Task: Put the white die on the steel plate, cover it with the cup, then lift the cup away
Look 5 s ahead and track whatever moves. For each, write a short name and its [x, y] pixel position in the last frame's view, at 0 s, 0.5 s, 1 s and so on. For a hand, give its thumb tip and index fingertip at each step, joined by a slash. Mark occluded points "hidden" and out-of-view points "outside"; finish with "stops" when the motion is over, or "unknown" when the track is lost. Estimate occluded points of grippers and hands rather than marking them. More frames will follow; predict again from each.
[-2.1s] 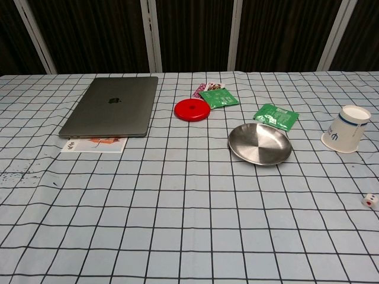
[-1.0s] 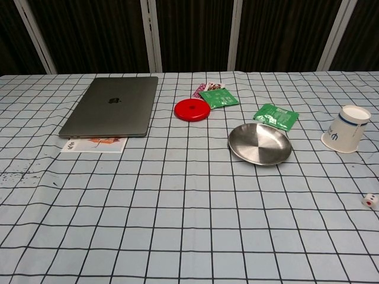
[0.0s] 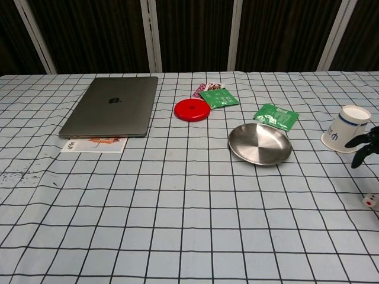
white die: [370, 201] [370, 201] [370, 201] [368, 199] [369, 197] [368, 194] [348, 180] [288, 155] [261, 143] [258, 140] [257, 141]
robot hand: [378, 202]/[354, 167] [378, 205]/[363, 182] [375, 208]/[362, 189] [370, 205]/[359, 190] [368, 205]/[362, 194] [367, 202]/[362, 191] [347, 189]/[342, 177] [287, 163]/[282, 152] [258, 149]/[255, 140] [260, 147]/[250, 129] [265, 152]/[243, 117]

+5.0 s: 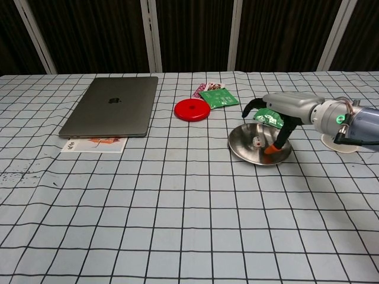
white die: [257, 141] [257, 141] [257, 141] [257, 141] [257, 141] [257, 141] [257, 141] [257, 141] [257, 141] [253, 141] [247, 141]
white paper cup: [346, 130] [346, 130] [346, 130] [346, 130] [346, 130] [347, 130] [350, 130] [345, 128] [311, 119] [277, 125] [271, 125]
robot hand: [265, 152]/[243, 117] [289, 112]/[272, 72] [332, 117]/[314, 81] [345, 120]/[332, 89] [354, 127]/[340, 101] [354, 126]/[345, 106] [356, 128]/[347, 110] [351, 127]/[342, 107] [317, 118]/[306, 98] [281, 124]/[271, 105] [274, 125]/[265, 106]

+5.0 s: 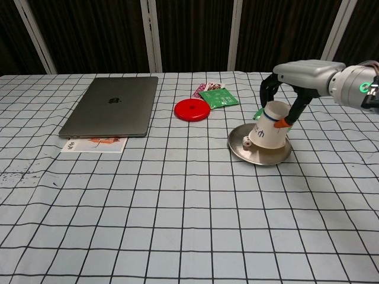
white paper cup: [271, 125] [269, 120] [261, 129] [258, 131] [253, 122] [258, 122] [269, 129] [258, 143] [248, 134] [259, 125] [259, 138]
round steel plate: [260, 144] [260, 144] [260, 144] [260, 144] [260, 144] [260, 144] [260, 144] [257, 149] [256, 151] [258, 147] [258, 151]
robot hand: [274, 125]/[265, 106] [272, 120]/[263, 101] [264, 129]/[254, 111] [261, 131]/[252, 112] [256, 123]/[247, 104] [261, 123]/[251, 104] [272, 130]/[261, 111] [262, 145]/[248, 125] [251, 135]/[240, 117] [262, 126]/[253, 108] [262, 141]/[250, 122]

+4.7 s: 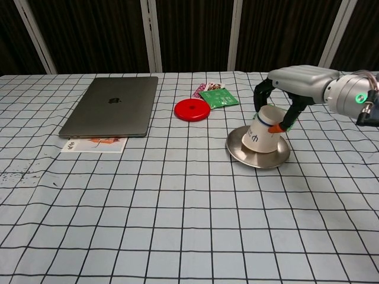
white paper cup: [265, 130] [256, 144] [253, 141] [260, 130] [265, 138] [262, 146] [251, 141] [257, 122] [298, 100] [340, 109] [344, 122]
round steel plate: [258, 147] [258, 153] [256, 156] [257, 154] [258, 152] [258, 152] [256, 154] stops
robot hand: [268, 130]/[258, 112] [258, 148]/[244, 129] [253, 143]/[241, 124] [261, 131]/[251, 112] [267, 141]/[255, 122] [264, 150]/[251, 130] [253, 143]/[240, 124] [259, 124]/[249, 104] [300, 101]/[292, 82] [342, 110]/[333, 92] [346, 127]/[332, 97]

